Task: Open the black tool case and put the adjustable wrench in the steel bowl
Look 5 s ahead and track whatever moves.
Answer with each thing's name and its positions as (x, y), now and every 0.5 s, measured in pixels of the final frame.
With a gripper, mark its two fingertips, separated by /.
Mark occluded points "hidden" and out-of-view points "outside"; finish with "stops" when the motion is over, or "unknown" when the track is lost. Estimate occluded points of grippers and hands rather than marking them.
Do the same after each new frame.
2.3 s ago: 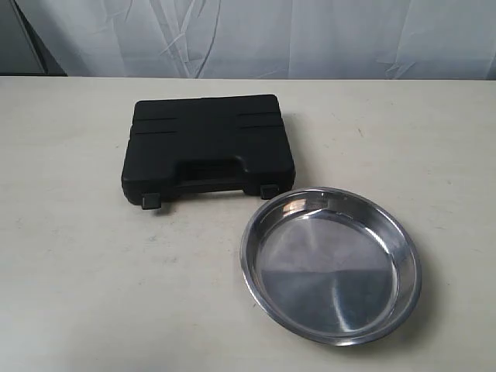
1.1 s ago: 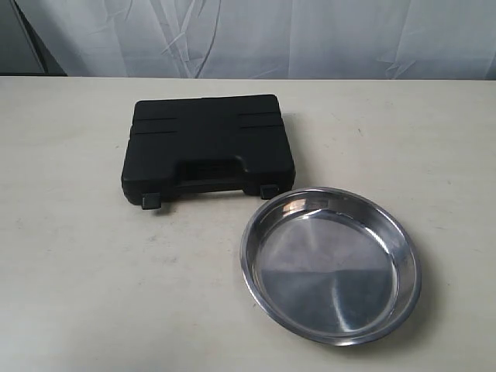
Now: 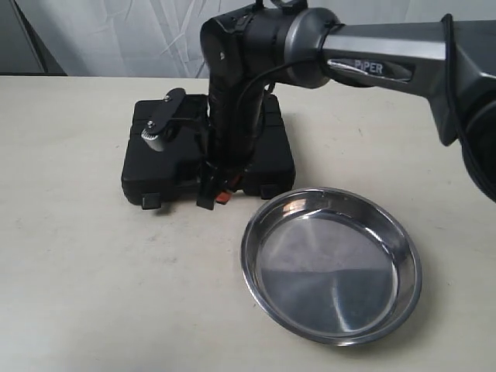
black tool case: (208, 149) (208, 149) (208, 149) (208, 149) (208, 149) (208, 149) (206, 149) (206, 150) (204, 160) (195, 166) (181, 172)
round steel bowl: (331, 265) (331, 265) (331, 265) (331, 265) (331, 265) (331, 265) (331, 265) (337, 273) (343, 280) stops
robot's right gripper: (217, 200)/(227, 176) (201, 196)/(208, 170) (208, 189)/(209, 184) (212, 191)/(215, 171) (219, 198)/(221, 181) (218, 195)/(221, 178) (218, 193)/(220, 180) (202, 185)/(206, 174) (189, 199)/(194, 189) (186, 203)/(191, 193) (152, 148)/(159, 138)

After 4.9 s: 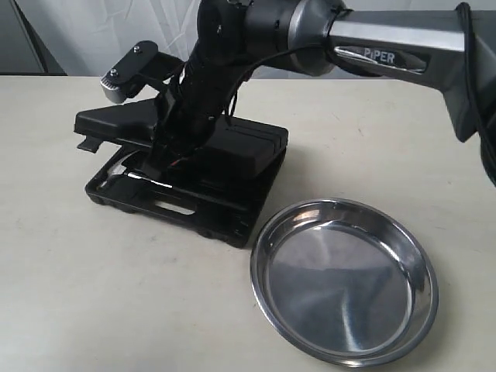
black tool case: (187, 170) (181, 169) (200, 157) (215, 153) (219, 172) stops
black-handled adjustable wrench: hidden (191, 193) (202, 194) (208, 190) stops
robot's right gripper: (161, 161)/(168, 151) (156, 88)/(163, 79) (228, 46)/(233, 37) (277, 32)/(293, 4) (201, 104)/(202, 103) (271, 167)/(271, 167) (166, 116)/(167, 115) (161, 139)/(161, 138) (197, 175)/(216, 156) (196, 190)/(214, 172) (193, 198)/(203, 186)

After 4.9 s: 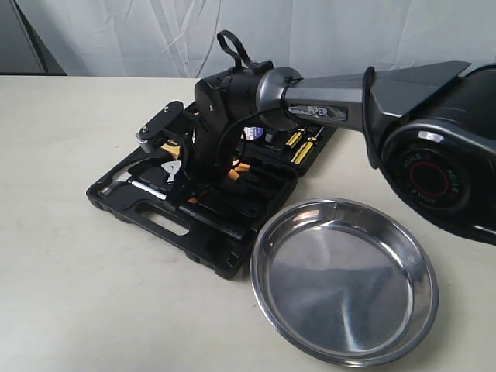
black-handled adjustable wrench: (208, 190) (208, 190) (201, 176) (199, 153) (244, 171) (335, 255) (348, 278) (344, 284) (342, 289) stops
robot's right gripper: (190, 201)/(205, 183) (193, 195)/(202, 184) (190, 183)/(199, 172) (185, 162)/(195, 150) (222, 165)/(235, 153) (320, 254)/(334, 241) (315, 263)/(329, 252) (318, 283)/(331, 271) (312, 271)/(330, 258) (382, 201)/(408, 188) (487, 230)/outside

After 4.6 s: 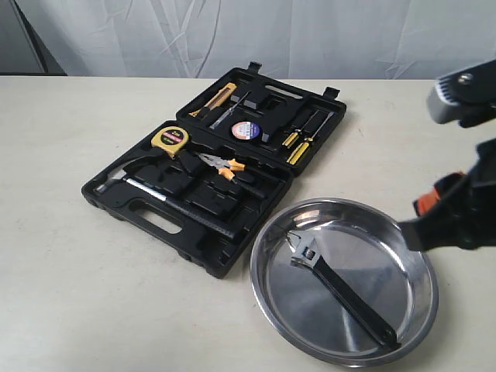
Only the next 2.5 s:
robot's right gripper: (411, 208)/(439, 197) (479, 193)/outside outside outside stops

